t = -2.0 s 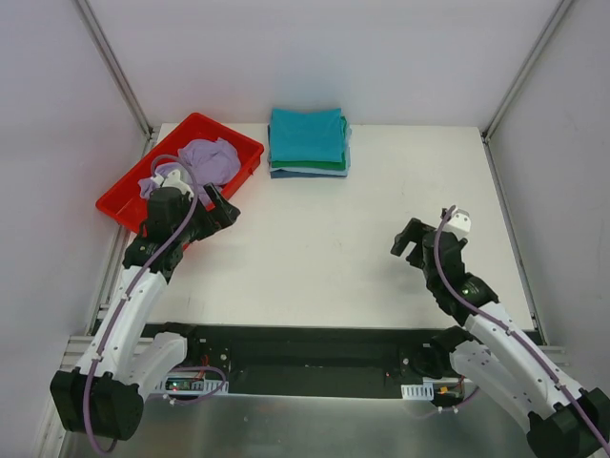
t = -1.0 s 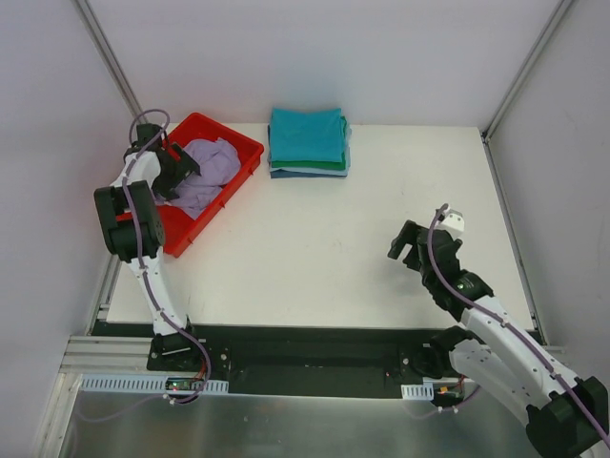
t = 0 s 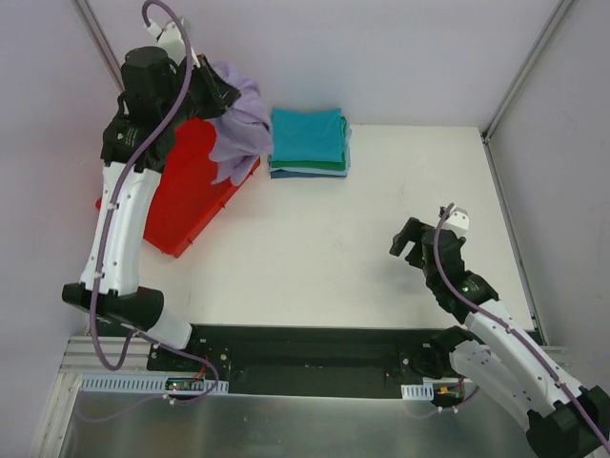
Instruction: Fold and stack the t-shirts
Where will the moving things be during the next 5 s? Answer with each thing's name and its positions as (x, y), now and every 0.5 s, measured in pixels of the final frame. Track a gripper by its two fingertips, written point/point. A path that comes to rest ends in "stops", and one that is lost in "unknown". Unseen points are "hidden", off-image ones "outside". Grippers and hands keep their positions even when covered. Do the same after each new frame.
purple t-shirt: (238, 124) (338, 198) (319, 238) (315, 246) (315, 245) (314, 244) (323, 243) stops
robot's left gripper: (236, 91)/(238, 91) (326, 116)/(327, 116) (275, 187)/(308, 189) (255, 265)/(285, 259) (293, 270)/(318, 266) (295, 273)/(317, 271) (294, 272)/(317, 270) (273, 265)/(300, 264) (243, 257)/(270, 252) (266, 278)/(296, 277) (268, 292)/(289, 292)
robot's right gripper: (396, 237)/(427, 248) (402, 241)/(432, 252) (395, 250)/(426, 260) (377, 277)/(406, 287) (366, 277)/(390, 287) (374, 283)/(374, 283) (409, 283)/(409, 283) (416, 287)/(416, 287) (417, 284)/(417, 284) (415, 283)/(415, 283) (412, 285)/(412, 285)

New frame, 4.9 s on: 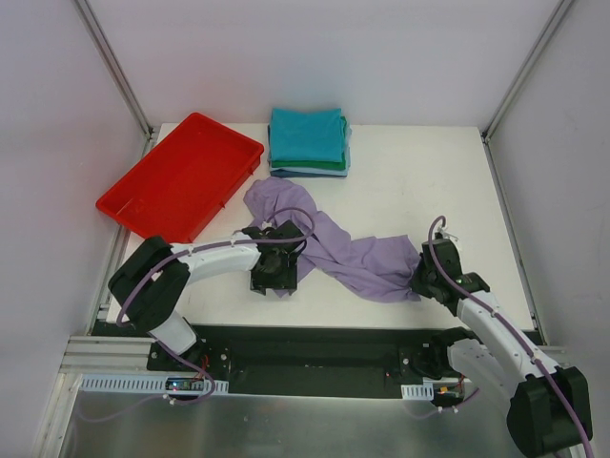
purple t-shirt: (324, 245) (324, 246) (322, 241) (326, 216) (297, 216) (334, 239) (332, 267) (332, 268) (332, 265) (335, 256) (335, 252)
robot's left gripper: (268, 292)/(290, 292) (280, 291)/(280, 291) (245, 238)/(245, 238) (158, 155)/(158, 155) (64, 92)/(64, 92) (218, 50)/(218, 50) (254, 137)/(285, 141) (246, 198)/(278, 192) (254, 236)/(282, 228) (254, 215)/(281, 206) (249, 221)/(276, 211)
robot's right gripper: (412, 284)/(412, 284) (412, 287)/(412, 287) (420, 267)/(420, 267) (483, 192)/(483, 192) (569, 196)/(569, 196) (491, 171)/(491, 171) (429, 199)/(457, 213) (411, 206)/(439, 217) (405, 224)/(432, 234) (409, 206)/(435, 216) (419, 212)/(447, 224)

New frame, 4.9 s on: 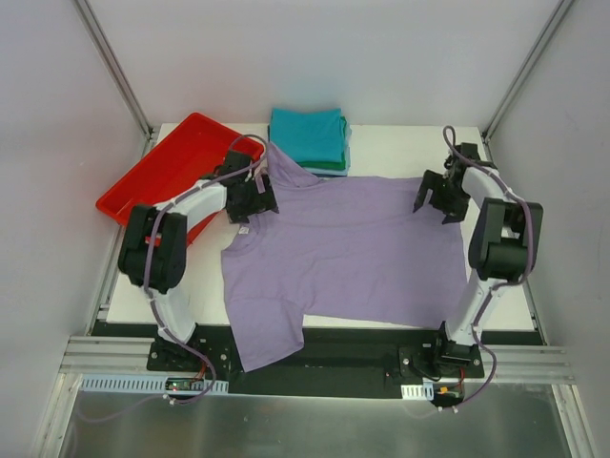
purple t-shirt: (335, 252) (335, 252) (335, 252) (336, 251) (342, 245) (344, 243) (346, 240) stops
robot's left gripper: (251, 219)/(278, 209) (245, 272)/(275, 266) (242, 348)/(259, 349) (255, 358)/(255, 358) (278, 293)/(278, 293) (272, 270)/(272, 270) (270, 261)/(270, 261) (272, 264)/(272, 264) (272, 265)/(272, 265) (272, 265)/(272, 265) (268, 275)/(268, 275)
robot's right gripper: (416, 210)/(444, 221) (429, 227)/(457, 244) (428, 235)/(456, 252) (432, 236)/(460, 254) (422, 281)/(444, 307) (415, 288)/(434, 316) (429, 262)/(453, 284) (450, 291)/(467, 315) (451, 296)/(460, 308) (456, 300)/(456, 300) (459, 298)/(459, 298)

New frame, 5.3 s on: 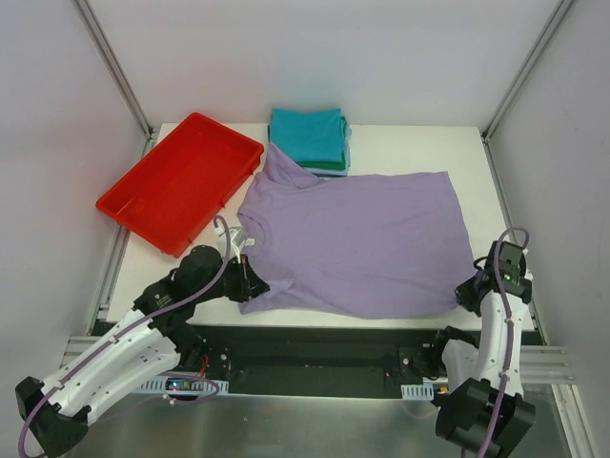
purple t-shirt: (351, 240) (351, 234) (351, 225) (351, 223) (351, 223) (351, 232) (351, 256) (353, 263) stops
robot's left gripper: (269, 286)/(269, 286) (262, 252)/(262, 252) (264, 211)/(264, 211) (250, 184)/(280, 185) (263, 232)/(290, 227) (262, 265)/(287, 257) (247, 301)/(273, 290) (239, 312)/(267, 301) (241, 251)/(271, 241) (268, 193)/(289, 186) (274, 192)/(285, 188)
robot's right gripper: (462, 302)/(462, 302) (461, 288)/(461, 288) (457, 249)/(457, 249) (448, 220)/(464, 229) (422, 234)/(449, 251) (425, 242)/(449, 262) (429, 265)/(451, 289) (431, 276)/(453, 301) (434, 238)/(454, 260) (431, 239)/(451, 260) (439, 237)/(461, 258)

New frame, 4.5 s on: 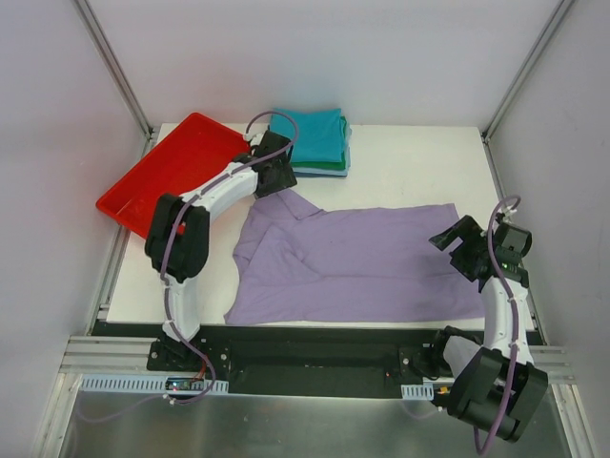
robot's left gripper: (269, 192)/(290, 185) (274, 193)/(285, 189) (277, 190)/(284, 188) (279, 191)/(285, 188) (283, 189)/(283, 189) (283, 190)/(283, 190) (283, 193)/(283, 193) (282, 199)/(282, 199) (289, 187)/(290, 186) (294, 183)/(294, 183) (293, 189)/(293, 189)
robot's right gripper: (432, 239)/(452, 260) (440, 238)/(462, 258) (440, 239)/(462, 260) (441, 240)/(463, 261) (441, 240)/(463, 261) (440, 241)/(463, 262) (438, 243)/(461, 264) (444, 218)/(466, 240) (443, 203)/(466, 218) (443, 202)/(467, 215) (446, 198)/(465, 207)

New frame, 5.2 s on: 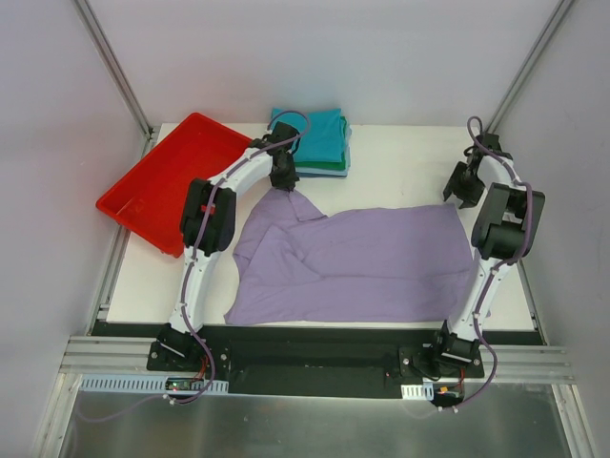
purple t-shirt: (353, 263) (353, 264) (353, 265) (355, 269) (358, 275) (359, 279) stops
robot's left gripper: (293, 189)/(293, 189) (292, 190)/(292, 190) (282, 199)/(282, 199) (276, 225)/(276, 225) (269, 244)/(269, 244) (265, 261)/(265, 261) (267, 280)/(267, 280) (268, 285)/(268, 285) (283, 271)/(283, 271) (264, 251)/(293, 241) (226, 258)/(253, 241)
robot's right gripper: (447, 200)/(460, 206) (456, 206)/(457, 206) (448, 211)/(448, 211) (464, 215)/(464, 215) (468, 212)/(468, 212) (472, 216)/(472, 216) (470, 230)/(470, 230) (459, 229)/(490, 247) (381, 252)/(408, 256) (322, 293)/(345, 278) (274, 299)/(289, 286)

